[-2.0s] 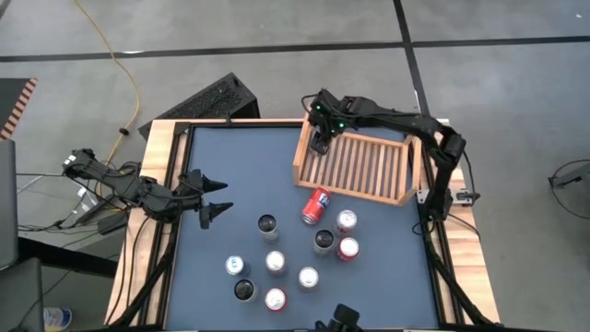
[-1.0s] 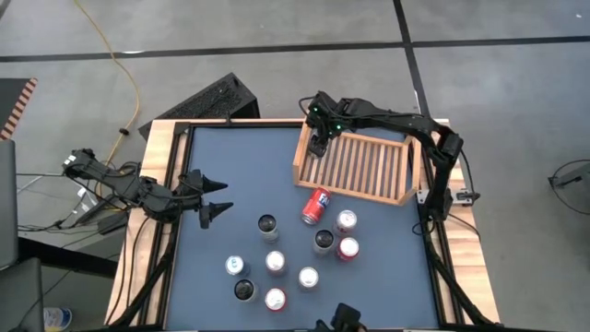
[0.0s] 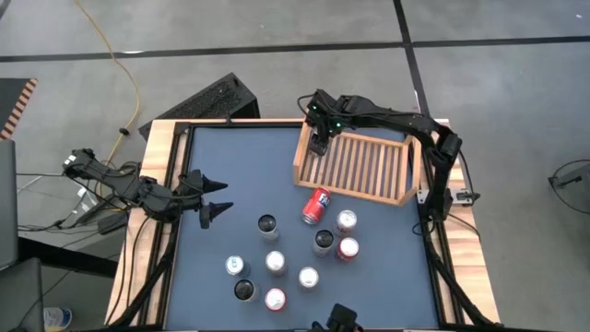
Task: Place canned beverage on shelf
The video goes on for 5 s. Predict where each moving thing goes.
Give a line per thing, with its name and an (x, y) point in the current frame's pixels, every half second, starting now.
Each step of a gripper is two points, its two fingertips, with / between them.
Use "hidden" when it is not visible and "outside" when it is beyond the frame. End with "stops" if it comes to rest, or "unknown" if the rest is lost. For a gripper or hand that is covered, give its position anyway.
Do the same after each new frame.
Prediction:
robot's right gripper: (313, 141)/(319, 130) (313, 140)/(319, 129) (313, 140)/(318, 129) (312, 139)/(318, 128) (313, 142)/(318, 131) (312, 144)/(318, 133) (313, 144)/(318, 133) (315, 145)/(320, 133) (320, 143)/(327, 127) (323, 157)/(325, 149) (314, 150)/(314, 149)

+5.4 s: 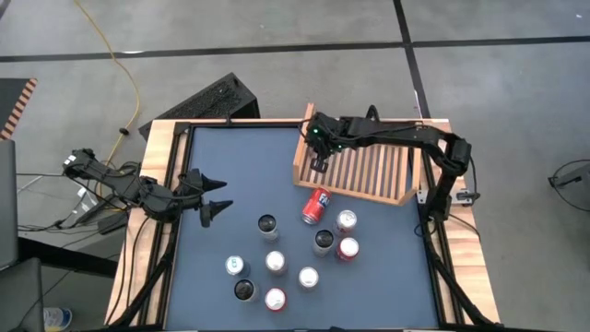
robot's left gripper: (228, 184)/(233, 202) (227, 183)/(233, 201) (227, 183)/(233, 201) (227, 183)/(233, 201) (227, 183)/(233, 201) (228, 184)/(233, 202) (231, 186)/(235, 204) (238, 199)/(236, 219) (244, 223)/(240, 246) (235, 247)/(233, 273) (235, 248)/(235, 272)
robot's right gripper: (314, 149)/(314, 149) (314, 145)/(314, 145) (315, 144)/(315, 144) (318, 144)/(318, 144) (320, 144)/(320, 144) (333, 168)/(333, 168) (349, 177)/(352, 168) (339, 213)/(341, 201) (331, 238)/(332, 225) stops

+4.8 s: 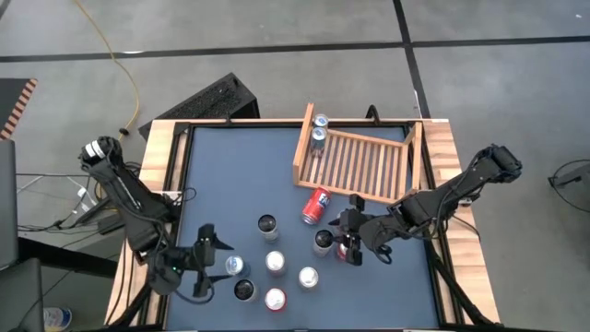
slim blue and silver can: (238, 267) (238, 267) (237, 267) (237, 265) (237, 260) (236, 252) (236, 247) (239, 245) (243, 243) (246, 245) (248, 248)
robot's left gripper: (235, 252)/(232, 277) (237, 252)/(235, 276) (238, 253)/(236, 278) (240, 255)/(239, 278) (242, 253)/(242, 269) (233, 242)/(230, 261) (236, 238)/(227, 255) (241, 237)/(229, 252) (241, 236)/(226, 249) (251, 241)/(236, 253) (252, 243)/(237, 254)
robot's right gripper: (328, 238)/(329, 225) (328, 238)/(329, 225) (328, 238)/(329, 225) (328, 235)/(330, 223) (328, 234)/(330, 222) (318, 221)/(321, 208) (306, 232)/(304, 216) (286, 239)/(284, 218) (272, 250)/(267, 229) (263, 258)/(258, 237) (259, 258)/(253, 233)

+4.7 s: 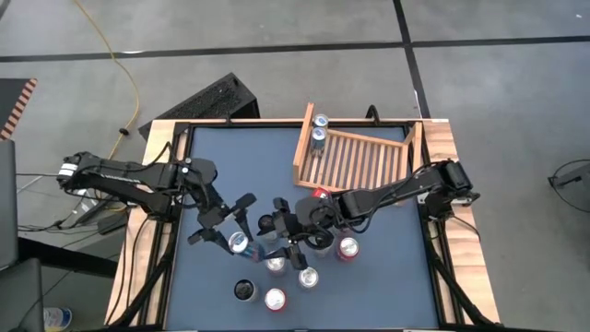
slim blue and silver can: (247, 247) (249, 249) (249, 249) (250, 249) (251, 243) (254, 226) (258, 210) (275, 191) (301, 170) (321, 155) (315, 160)
robot's left gripper: (251, 241)/(235, 253) (251, 243)/(236, 254) (255, 244)/(240, 255) (255, 244)/(240, 255) (260, 239)/(243, 253) (260, 210)/(243, 238) (244, 178)/(238, 209) (240, 175)/(235, 205) (243, 175)/(239, 206) stops
robot's right gripper: (263, 257)/(258, 236) (260, 261)/(252, 236) (255, 262)/(247, 238) (254, 257)/(248, 241) (254, 256)/(250, 245) (250, 248)/(247, 236) (250, 226)/(249, 215) (286, 184)/(288, 173) (318, 154)/(323, 147) (318, 157)/(322, 150) (313, 162)/(317, 155)

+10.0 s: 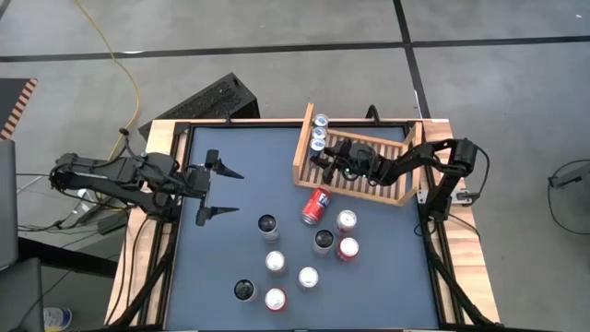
robot's right gripper: (312, 157)/(317, 150) (309, 161)/(313, 154) (307, 162)/(312, 156) (308, 160)/(313, 153) (310, 160)/(314, 153) (311, 158)/(316, 151) (310, 161)/(317, 152) (310, 164)/(317, 154) (312, 169)/(320, 157) (319, 167)/(328, 155) (343, 170)/(351, 156)

